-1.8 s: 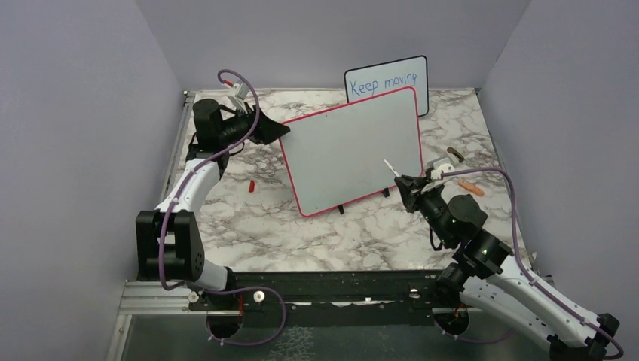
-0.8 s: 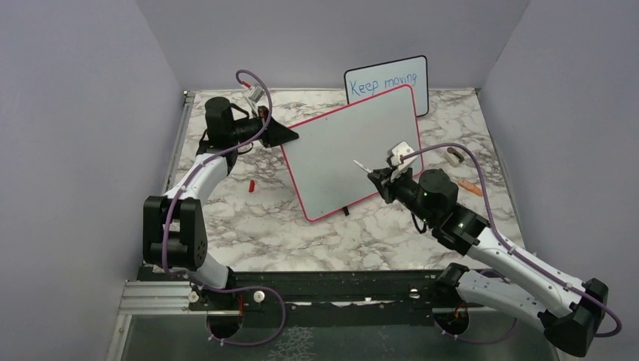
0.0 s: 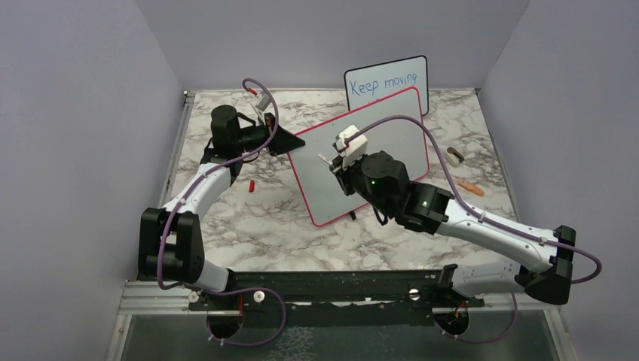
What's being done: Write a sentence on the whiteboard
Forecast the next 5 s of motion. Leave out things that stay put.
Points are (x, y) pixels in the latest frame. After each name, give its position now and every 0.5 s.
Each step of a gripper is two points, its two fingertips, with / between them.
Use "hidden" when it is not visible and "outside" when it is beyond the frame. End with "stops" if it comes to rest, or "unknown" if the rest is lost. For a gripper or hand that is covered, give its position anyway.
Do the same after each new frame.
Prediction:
white marker with red tip: (334, 167) (323, 167) (313, 167) (310, 167) (307, 167) (305, 168) (304, 169) (304, 171) (305, 174) stops
robot's right gripper: (331, 165)/(334, 163) (317, 167)/(320, 165) (315, 166)/(318, 164) (312, 164)/(315, 162) (310, 163)/(313, 161) (310, 162)/(313, 160) (307, 163)/(310, 160) (307, 168)/(310, 165) (312, 169)/(315, 167) (315, 174)/(318, 171) (311, 177)/(314, 175)

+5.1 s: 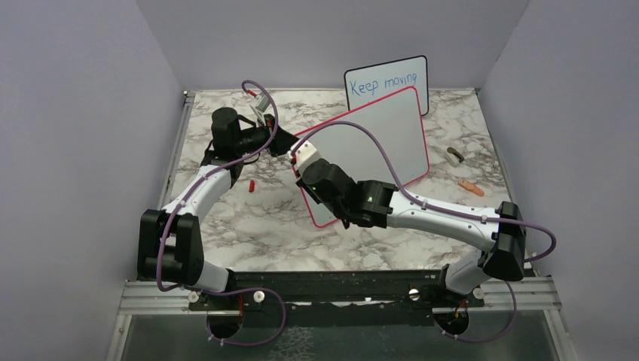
white marker with red tip: (306, 178) (314, 177) (316, 175) (316, 172) (316, 171) (317, 170) (318, 169) (319, 167) (319, 168) stops
robot's right gripper: (310, 177)/(313, 174) (316, 175)/(319, 173) (318, 170)/(321, 168) (318, 169)/(321, 166) (319, 168)/(322, 166) (323, 166)/(326, 164) (323, 166)/(327, 164) (322, 165)/(325, 163) (321, 164)/(324, 162) (322, 170)/(326, 168) (324, 172)/(327, 170)

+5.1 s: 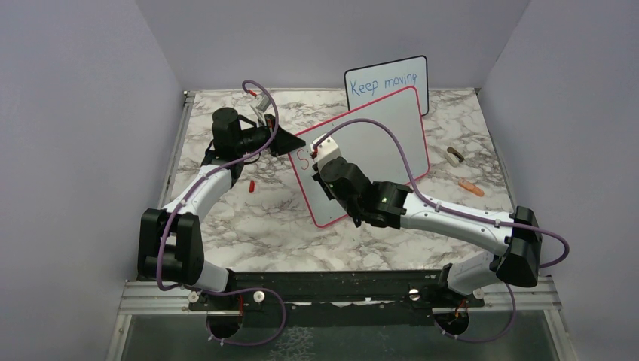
robot's right gripper: (324, 172)/(327, 170) (325, 170)/(328, 168) (330, 167)/(333, 165) (330, 165)/(333, 163) (329, 165)/(332, 164) (331, 164)/(334, 162) (333, 162)/(336, 160) (332, 160)/(335, 159) (327, 161)/(330, 159) (328, 165)/(331, 163) (329, 167)/(332, 165)

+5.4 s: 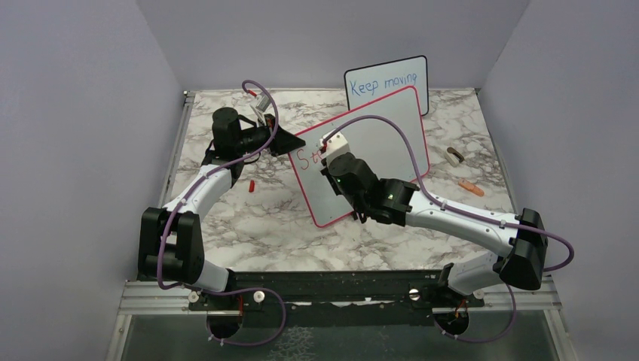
white marker with red tip: (327, 169) (329, 169) (332, 164) (333, 166) (335, 168) (336, 163) (335, 160) (335, 158) (338, 159) (338, 161) (343, 165)
robot's right gripper: (333, 168)/(336, 166) (335, 165)/(338, 164) (335, 160)/(338, 158) (336, 163)/(340, 161) (340, 173)/(343, 171) (337, 160)/(341, 158) (336, 157)/(339, 156) (337, 155)/(341, 153) (341, 157)/(344, 156) (338, 163)/(342, 162) (341, 166)/(344, 165)

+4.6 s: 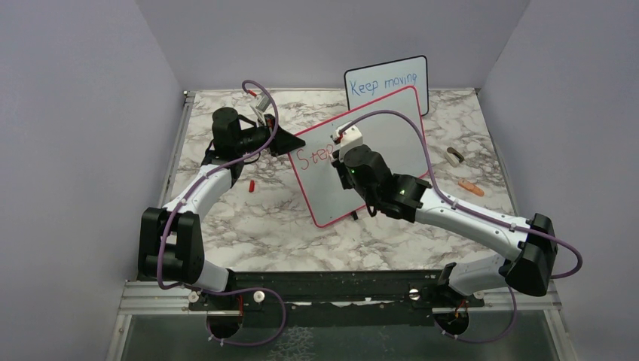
white marker with red tip: (338, 162) (344, 166) (358, 157) (358, 155) (356, 153) (356, 152) (358, 151) (358, 150) (358, 150) (358, 153) (359, 156)
robot's right gripper: (338, 164)/(341, 162) (344, 166)/(347, 164) (358, 158)/(362, 156) (357, 153)/(361, 152) (354, 153)/(357, 151) (358, 150)/(361, 149) (359, 149)/(362, 148) (357, 150)/(360, 149) (356, 148)/(359, 147) (356, 152)/(360, 150) (358, 157)/(362, 155)

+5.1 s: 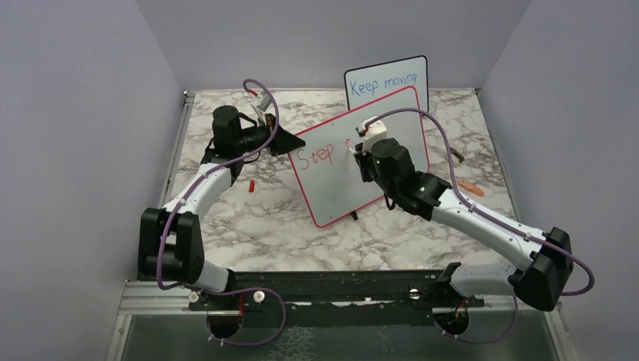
white marker with red tip: (359, 157) (361, 154) (364, 150) (362, 150) (364, 151) (365, 149) (365, 148) (363, 147) (363, 148) (367, 148) (374, 144)
robot's right gripper: (359, 157)/(362, 155) (361, 153)/(365, 152) (362, 148)/(366, 147) (362, 149)/(365, 148) (363, 154)/(366, 153) (366, 153)/(369, 152) (366, 148)/(369, 147) (363, 145)/(366, 144) (362, 148)/(365, 147) (367, 146)/(370, 145) (372, 143)/(375, 142)

